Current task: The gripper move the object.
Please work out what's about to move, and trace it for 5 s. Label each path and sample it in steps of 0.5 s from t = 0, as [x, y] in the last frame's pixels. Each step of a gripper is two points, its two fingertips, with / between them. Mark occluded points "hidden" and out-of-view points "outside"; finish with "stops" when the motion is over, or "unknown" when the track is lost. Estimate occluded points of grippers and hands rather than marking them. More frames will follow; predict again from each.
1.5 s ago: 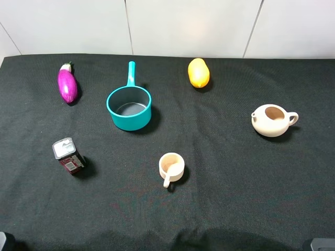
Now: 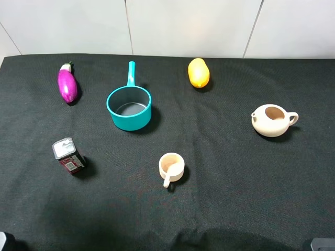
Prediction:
black and pink gum container: [69, 156] [69, 156] [69, 156] [69, 156] [69, 156] [69, 156] [69, 156] [69, 156] [69, 156] [69, 152] [70, 149]
black robot gripper: outside [31, 146]/[21, 120] [40, 151]/[33, 126] [55, 159]/[55, 135] [66, 166]/[71, 142] [70, 169]/[72, 143] [71, 170]/[73, 145] [72, 171]/[75, 146] [73, 171]/[76, 147] [74, 167]/[75, 146] [75, 163]/[74, 146]

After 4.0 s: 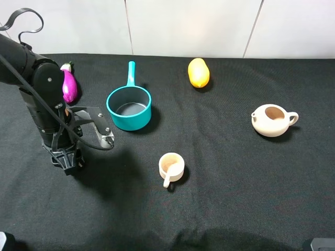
black and pink gum container: [69, 156] [69, 153] [70, 149] [69, 144] [67, 134] [84, 122] [110, 108] [133, 109] [164, 117] [202, 122] [226, 137]
black robot gripper: [73, 172]/[76, 147] [74, 168]/[75, 146] [75, 164]/[75, 146] [75, 159]/[73, 141] [75, 149]/[71, 132] [93, 135]/[86, 119] [119, 122]/[110, 105] [144, 121]/[133, 105] [175, 127]/[162, 111] [212, 132]/[199, 115] [234, 148]/[220, 130]

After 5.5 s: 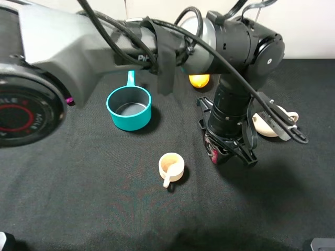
black and pink gum container: [219, 147] [213, 155] stops
black robot gripper: [228, 158]/[215, 141] [220, 166]/[208, 148] [219, 172]/[203, 148] [218, 178]/[198, 147] [220, 178]/[198, 143] [231, 165]/[206, 128] [239, 144]/[211, 105] [240, 118]/[210, 75] [219, 106]/[186, 59] [186, 102]/[165, 57] [146, 103]/[146, 64]

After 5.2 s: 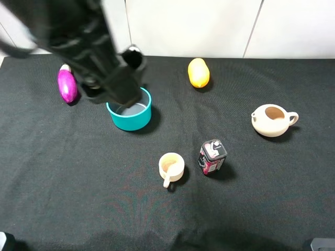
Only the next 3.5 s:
black robot gripper: [130, 104]/[139, 67] [87, 109]/[68, 59] [54, 114]/[14, 52] outside outside outside outside outside

